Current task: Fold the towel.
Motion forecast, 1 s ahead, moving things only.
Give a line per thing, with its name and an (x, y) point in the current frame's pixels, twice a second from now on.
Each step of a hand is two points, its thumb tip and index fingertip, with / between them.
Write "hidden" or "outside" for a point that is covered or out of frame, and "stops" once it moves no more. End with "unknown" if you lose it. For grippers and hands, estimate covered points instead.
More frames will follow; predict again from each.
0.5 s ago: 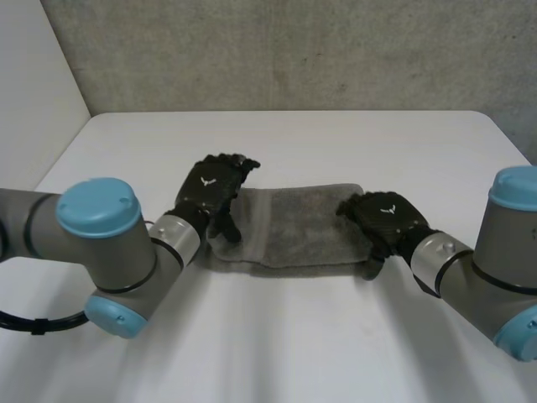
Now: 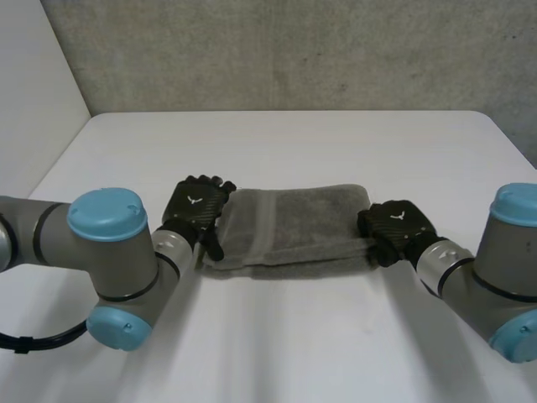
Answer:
gray towel: (289, 231) (294, 235) (281, 241)
left robot hand: (218, 257)/(233, 187) (197, 207)/(216, 122) (214, 200)/(227, 113)
right robot hand: (375, 256)/(362, 230) (291, 220)/(272, 198) (304, 233)/(247, 166)

